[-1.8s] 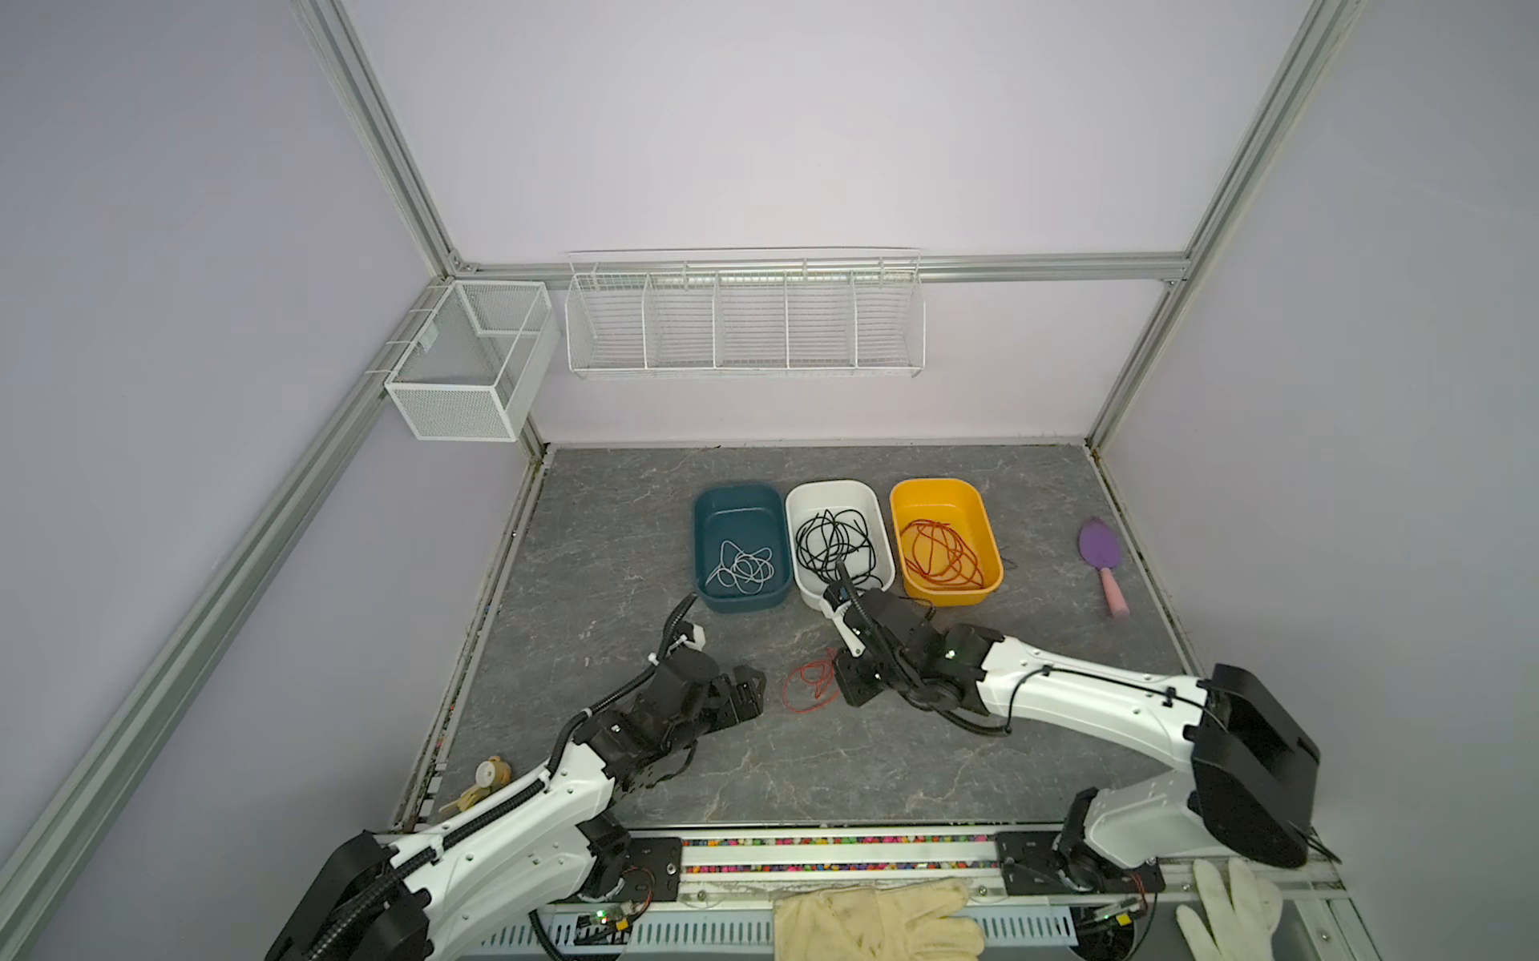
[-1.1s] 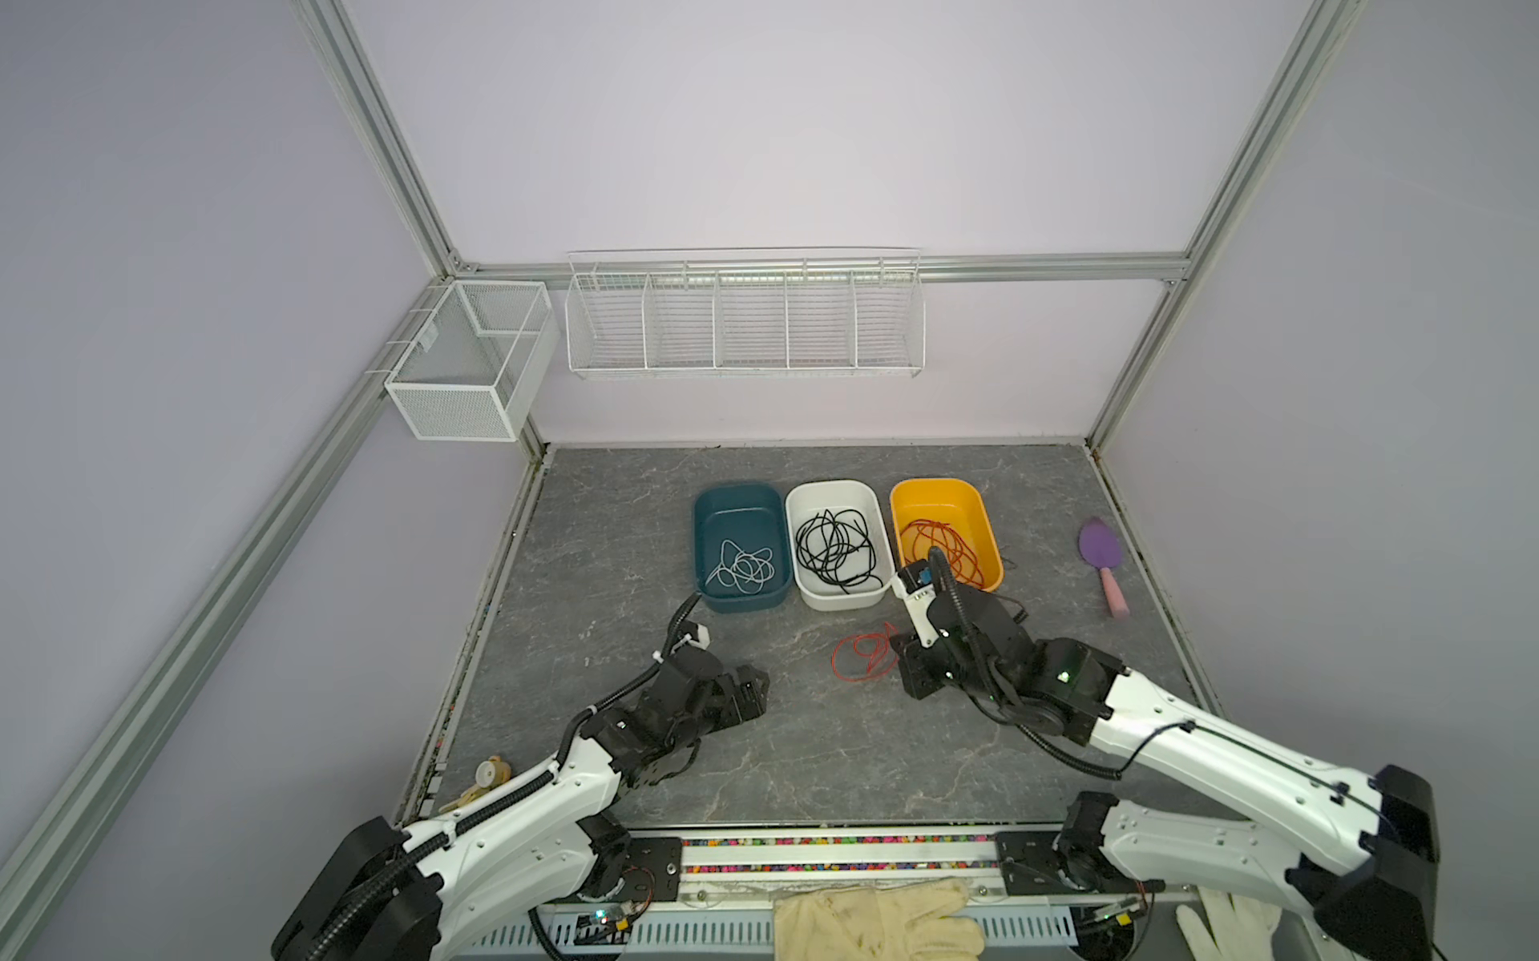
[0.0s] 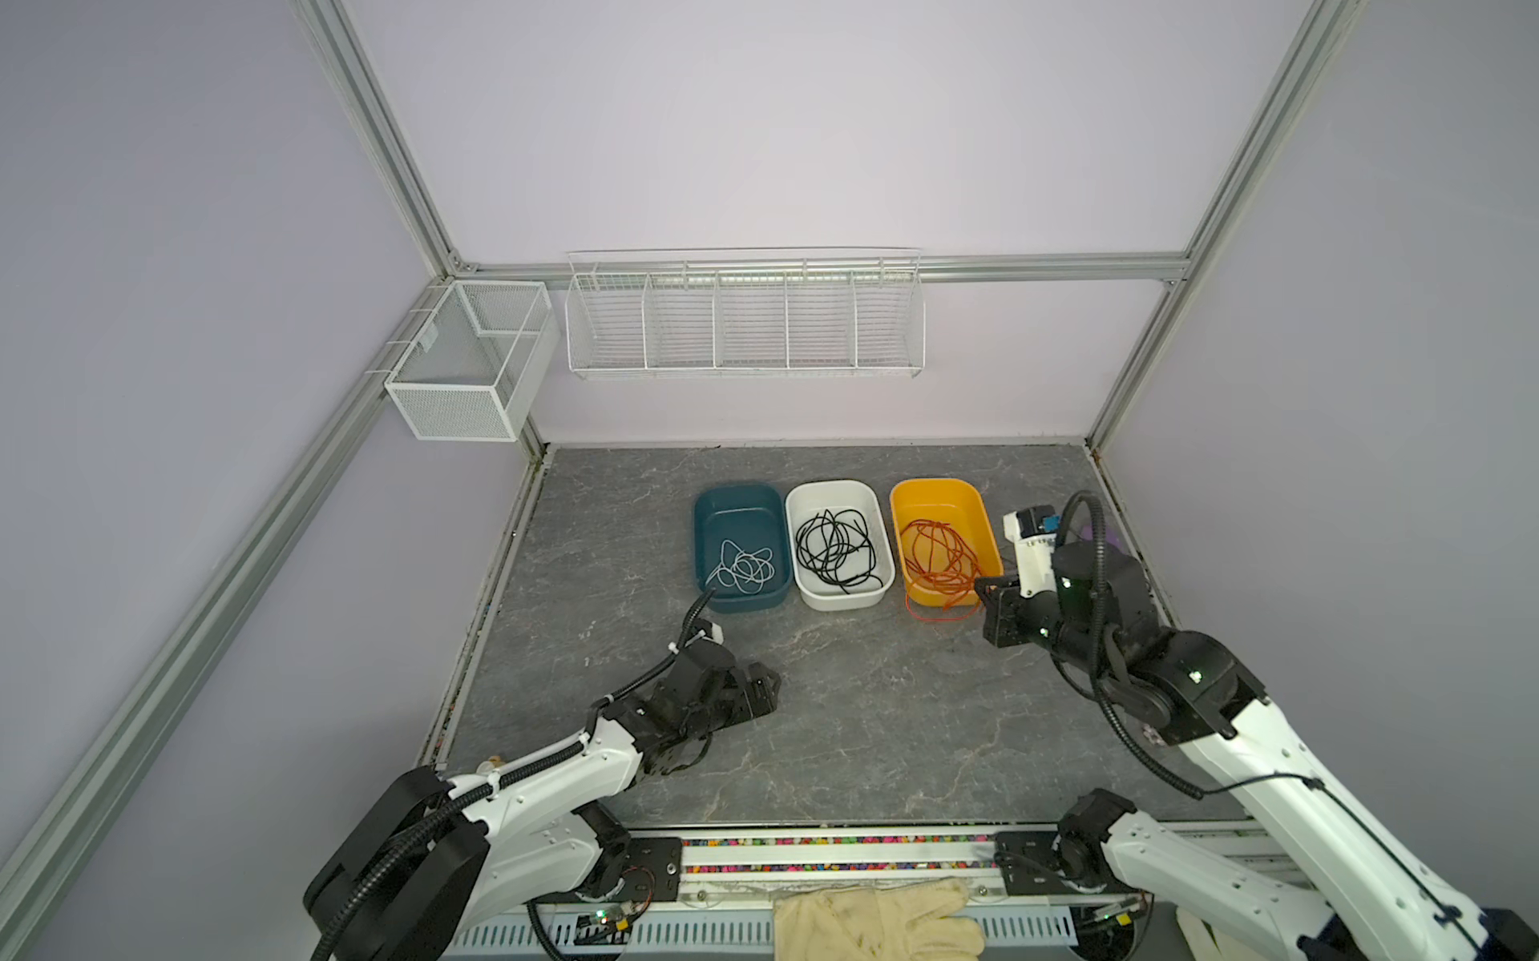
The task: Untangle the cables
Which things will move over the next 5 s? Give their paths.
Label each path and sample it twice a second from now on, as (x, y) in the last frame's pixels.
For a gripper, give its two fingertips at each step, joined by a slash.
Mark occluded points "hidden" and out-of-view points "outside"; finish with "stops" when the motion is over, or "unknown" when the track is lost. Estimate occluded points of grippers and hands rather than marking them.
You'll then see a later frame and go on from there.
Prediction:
left gripper: (774, 670)/(777, 706) (777, 669)/(780, 703) (780, 667)/(783, 702) (782, 665)/(784, 702) (782, 665)/(784, 702) (782, 665)/(784, 702) (783, 664)/(787, 699) (785, 654)/(790, 687) (781, 627)/(788, 658) (738, 588)/(747, 618) (674, 557)/(694, 591)
right gripper: (976, 586)/(979, 579) (981, 552)/(983, 544) (976, 531)/(978, 524) (959, 541)/(962, 533) (955, 545)/(958, 536) (961, 534)/(963, 515) (972, 529)/(971, 502) (991, 552)/(990, 523) (1010, 591)/(1009, 558) (1019, 615)/(1021, 578) (1024, 621)/(1029, 580)

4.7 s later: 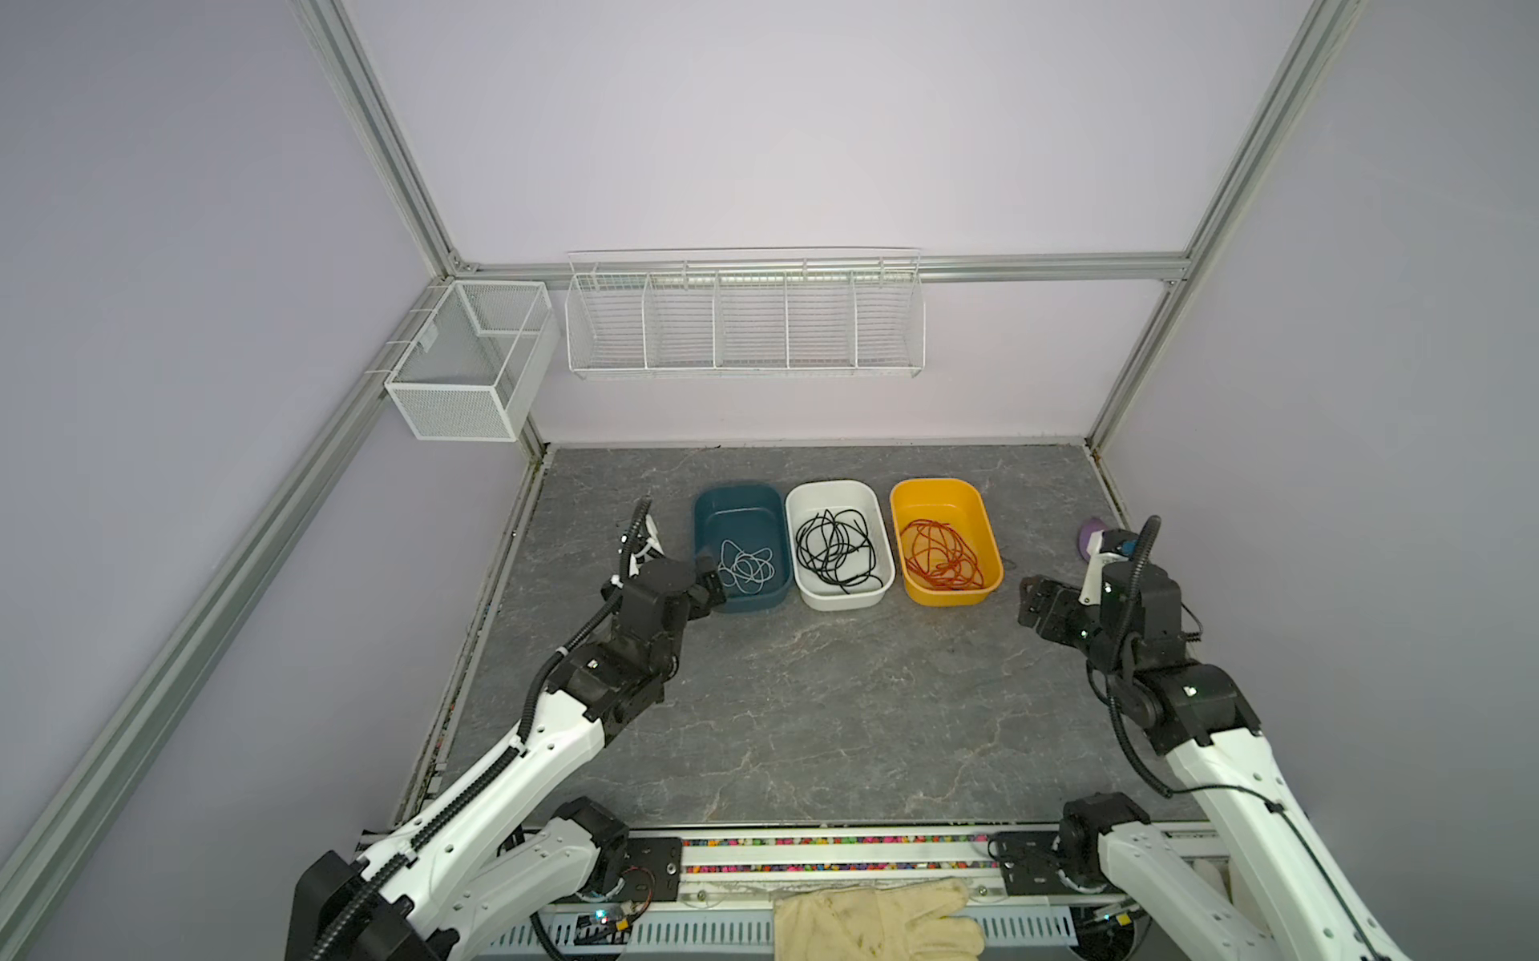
left gripper: (712, 572)/(721, 601) (649, 548)/(676, 584) (627, 544)/(654, 584) (638, 561)/(659, 600) stops
right gripper: (1020, 620)/(1024, 581) (1027, 622)/(1032, 579) (1029, 624)/(1034, 577) (1032, 621)/(1039, 575) (1032, 602)/(1046, 566) (1017, 595)/(1031, 561) (1015, 589)/(1027, 555) (1008, 593)/(1018, 559) (1003, 598)/(1010, 566) (998, 609)/(1005, 580) (998, 610)/(1005, 581)

